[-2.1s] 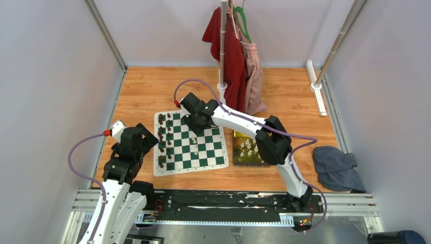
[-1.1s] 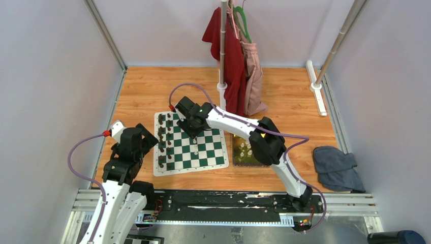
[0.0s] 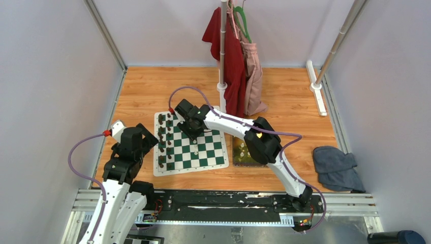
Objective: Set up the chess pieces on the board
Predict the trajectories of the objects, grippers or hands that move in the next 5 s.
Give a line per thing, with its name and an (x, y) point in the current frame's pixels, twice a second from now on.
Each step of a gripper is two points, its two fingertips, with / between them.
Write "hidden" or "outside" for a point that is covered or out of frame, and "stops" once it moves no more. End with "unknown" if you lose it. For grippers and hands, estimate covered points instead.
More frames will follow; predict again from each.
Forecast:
white chess pawn: (194, 139) (194, 138) (194, 137) (197, 132) (206, 124) stops
robot's right gripper: (191, 140)/(194, 137) (192, 138)/(194, 137) (193, 137)/(193, 136) (195, 131)/(196, 130) (204, 122)/(205, 122) (206, 121)/(207, 120) (207, 123)/(208, 123) stops

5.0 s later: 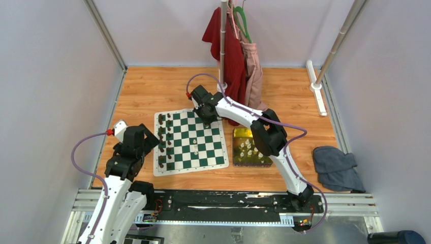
robot's right gripper: (206, 125)/(207, 125) (204, 127)/(209, 123) (204, 125)/(211, 120) (194, 132)/(201, 126) (191, 140)/(197, 133) (191, 140)/(196, 135) (192, 143)/(197, 138) stops

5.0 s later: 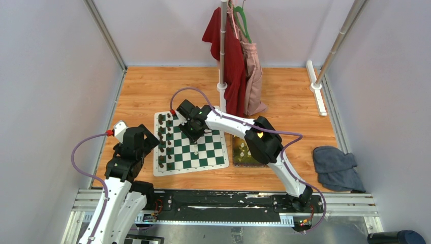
robot's right gripper: (192, 142)/(194, 139) (192, 142)/(194, 140) (193, 140)/(194, 140) (195, 140)/(196, 139) (197, 136)/(198, 135) (204, 128)/(205, 127) (207, 128)/(207, 128) (207, 129)/(208, 128) (207, 131)/(208, 130) stops

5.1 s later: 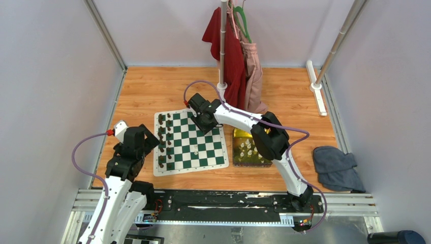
robot's right gripper: (205, 133)/(209, 130) (205, 130)/(209, 126) (196, 141)/(200, 136) (194, 145)/(199, 140) (194, 149)/(198, 144) (194, 148)/(197, 144) (195, 147)/(197, 145) (196, 146)/(197, 145) (196, 145)/(197, 144) (201, 140)/(202, 140) (209, 137)/(209, 136)

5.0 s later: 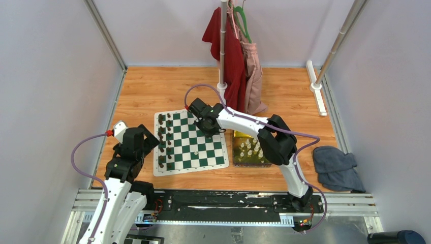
robot's right gripper: (209, 137)/(209, 136) (208, 136)/(209, 136) (208, 137)/(208, 136) (208, 138)/(209, 138) (208, 139)/(209, 138) (206, 140)/(210, 137) (207, 140)/(213, 135) (198, 146)/(203, 140) (193, 152)/(198, 145) (192, 154)/(197, 148) (194, 155)/(198, 150)

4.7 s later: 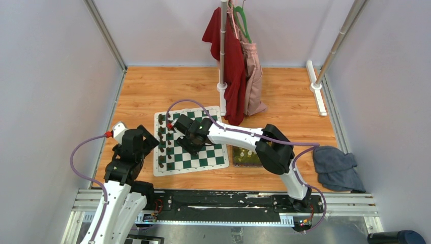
robot's right gripper: (192, 154)/(197, 148) (194, 155)/(198, 150) (195, 154)/(198, 151) (195, 153)/(196, 151) (195, 152)/(196, 151) (199, 147)/(200, 146) (206, 142)/(207, 141) (209, 143)/(209, 142) (209, 145)/(210, 144) stops

